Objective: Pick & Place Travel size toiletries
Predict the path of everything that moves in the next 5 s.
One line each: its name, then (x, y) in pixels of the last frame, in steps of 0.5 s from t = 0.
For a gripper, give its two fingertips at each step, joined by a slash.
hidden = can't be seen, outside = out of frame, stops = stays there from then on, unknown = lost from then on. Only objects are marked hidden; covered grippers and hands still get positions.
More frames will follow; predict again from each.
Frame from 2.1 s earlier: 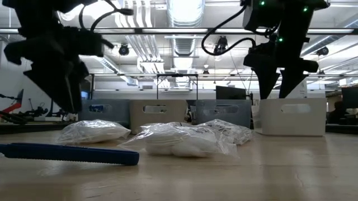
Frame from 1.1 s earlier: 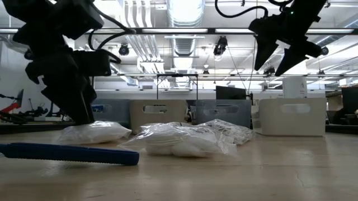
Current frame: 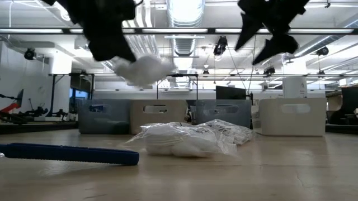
small clear bag of cotton pads: (144, 70) (176, 42) (184, 27) (184, 27) (184, 30) (183, 35) (181, 41) (183, 39) (186, 32) (184, 29) (177, 27)
robot's left gripper: (137, 59)/(137, 59) (167, 35)/(167, 34) (174, 21)/(174, 21) (174, 20)/(174, 20) (174, 23)/(174, 23) (172, 29)/(172, 28) (168, 38)/(171, 32) (155, 44)/(162, 30) (152, 38)/(155, 21) (164, 30)/(164, 11) (161, 33)/(157, 14)
robot's right gripper: (237, 54)/(254, 66) (212, 11)/(221, 33) (206, 17)/(218, 41) (193, 18)/(204, 43) (182, 19)/(191, 43) (183, 27)/(190, 43) (186, 36)/(187, 39) (189, 43)/(189, 44) (188, 25)/(188, 27) (190, 27)/(190, 27) (185, 25)/(185, 25)

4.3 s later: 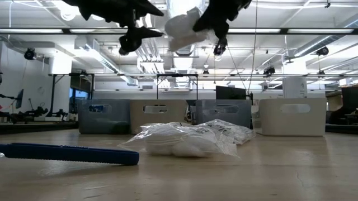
small clear bag of cotton pads: (186, 30) (180, 27) (174, 27) (174, 31) (168, 50) (162, 82) (161, 101) hidden hidden hidden hidden
robot's left gripper: (160, 33)/(162, 14) (162, 26)/(158, 6) (160, 35)/(156, 20) (160, 26)/(160, 25) (155, 52)/(155, 51) (146, 80)/(146, 80) (155, 91)/(157, 89) (159, 86)/(166, 79) (163, 75)/(168, 65) (119, 82)/(111, 73) (81, 67)/(65, 54)
robot's right gripper: (196, 31)/(196, 32) (185, 28)/(185, 28) (184, 25)/(184, 25) (184, 24)/(184, 25) (188, 21)/(192, 34) (212, 37)/(227, 47) (222, 30)/(238, 41) (227, 34)/(240, 42) (235, 40)/(249, 50) (242, 47)/(255, 59) (247, 42)/(258, 56)

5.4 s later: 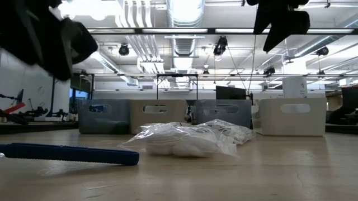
blue razor: (67, 154) (67, 154) (67, 154) (68, 152) (120, 61) (153, 24) (178, 5) (191, 6) (198, 5) (199, 7) (199, 10)
robot's left gripper: (66, 78)/(38, 61) (53, 132)/(17, 129) (37, 162)/outside (34, 169)/(27, 171) (109, 67)/(108, 64) (164, 13)/(164, 9) outside (196, 2)/outside (205, 1)/outside outside (204, 5)/outside
robot's right gripper: (257, 37)/(266, 51) (263, 31)/(273, 49) (266, 37)/(276, 55) (265, 39)/(272, 54) (264, 31)/(266, 45) (228, 16)/(230, 32) outside/(217, 13) outside/(206, 5) outside/(206, 4) outside/(206, 0) outside

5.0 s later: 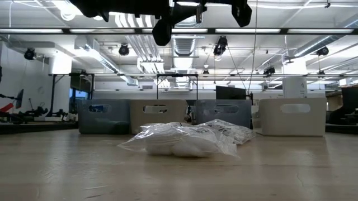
blue razor: (199, 10) (207, 57) (219, 101) hidden hidden hidden hidden hidden hidden hidden hidden
clear bag of cotton pads and balls: (179, 141) (179, 141) (179, 141) (179, 141) (179, 141) (179, 141) (180, 141) (181, 139) (171, 130) (164, 88) (170, 46)
robot's left gripper: (204, 5)/outside (196, 30)/(204, 8) (166, 78)/(180, 65) (154, 90)/(163, 82) (156, 99)/(152, 98) (169, 100)/(158, 90) (177, 122)/(168, 113) (166, 145)/(155, 134) (157, 144)/(153, 139) (144, 89)/(144, 88) (151, 54)/(152, 53)
robot's right gripper: outside (211, 42)/(212, 43) (218, 94)/(219, 95) (210, 100)/(215, 104) (212, 64)/(219, 69) (229, 58)/(239, 67) (232, 60)/(242, 69) (232, 62)/(243, 72) (233, 65)/(243, 73) (228, 52)/(235, 60) (231, 28)/(239, 39)

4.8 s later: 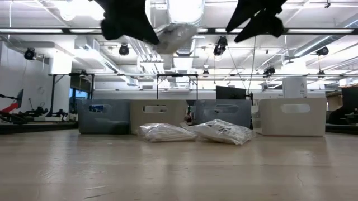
clear bag of cotton pads and balls: (173, 38) (164, 59) (162, 92) (158, 109) hidden hidden hidden hidden hidden hidden hidden
robot's left gripper: (157, 44)/(157, 43) (154, 60)/(154, 60) (152, 94)/(153, 93) (156, 110)/(161, 107) (156, 71)/(163, 63) (150, 79)/(152, 72) (139, 114)/(143, 112) (140, 120)/(144, 116) (143, 120)/(146, 115) (152, 125)/(155, 121) (151, 121)/(153, 117)
robot's right gripper: (227, 35)/(235, 43) (235, 19)/(245, 33) (234, 20)/(246, 35) (236, 29)/(248, 42) (237, 30)/(250, 44) (241, 34)/(254, 49) (243, 33)/(255, 49) (244, 35)/(253, 48) (243, 34)/(254, 48) (243, 36)/(255, 51) (245, 40)/(255, 52)

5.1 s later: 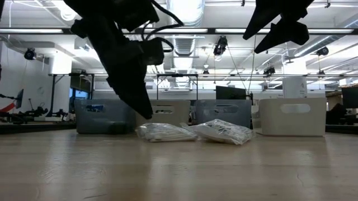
clear bag of cotton swabs: (167, 132) (168, 132) (172, 131) (176, 119) (170, 80) (158, 88) (161, 112) stops
robot's left gripper: (151, 118)/(153, 115) (143, 129)/(146, 127) (148, 130)/(152, 127) (158, 116)/(159, 116) (163, 49)/(163, 49) (152, 82)/(153, 82) (144, 91)/(155, 88) (169, 59)/(174, 41) (166, 123)/(185, 106) (179, 134)/(198, 118) (196, 135)/(214, 117)
robot's right gripper: (245, 40)/(255, 52) (245, 43)/(257, 57) (245, 45)/(257, 57) (246, 46)/(257, 57) (246, 46)/(257, 57) (245, 45)/(257, 57) (245, 46)/(256, 56) (246, 45)/(258, 58) (255, 38)/(266, 55) (256, 40)/(266, 56) (259, 47)/(268, 59)

